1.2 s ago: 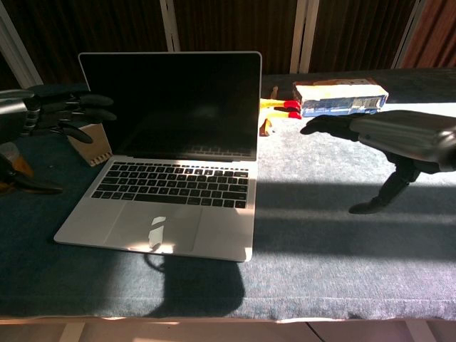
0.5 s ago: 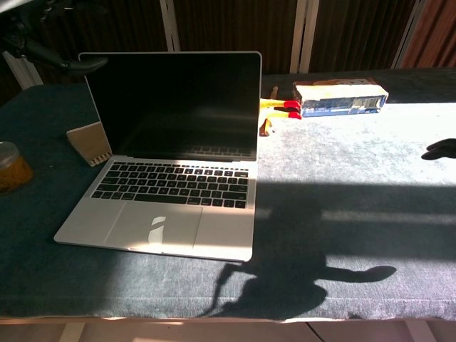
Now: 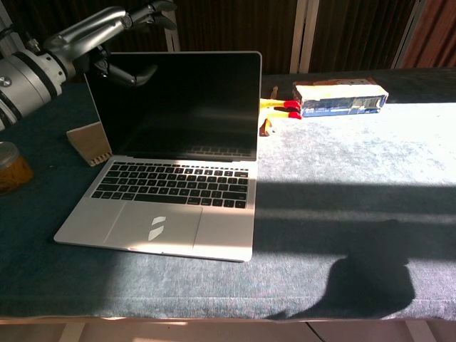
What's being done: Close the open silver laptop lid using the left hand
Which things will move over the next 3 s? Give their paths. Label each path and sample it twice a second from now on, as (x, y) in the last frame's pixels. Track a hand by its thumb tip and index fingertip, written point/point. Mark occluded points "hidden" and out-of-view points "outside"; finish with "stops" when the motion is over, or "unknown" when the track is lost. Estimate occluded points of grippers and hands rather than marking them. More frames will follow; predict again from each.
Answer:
silver laptop: (167, 155) (167, 156) (164, 171) (161, 190) (158, 208) (161, 209) (162, 209)
left robot hand: (156, 66)/(175, 28) (155, 68)/(170, 53) (132, 85)/(150, 84) (104, 116)/(127, 124) (79, 185)/(105, 189) (67, 243)/(112, 223) (60, 251)/(114, 211)

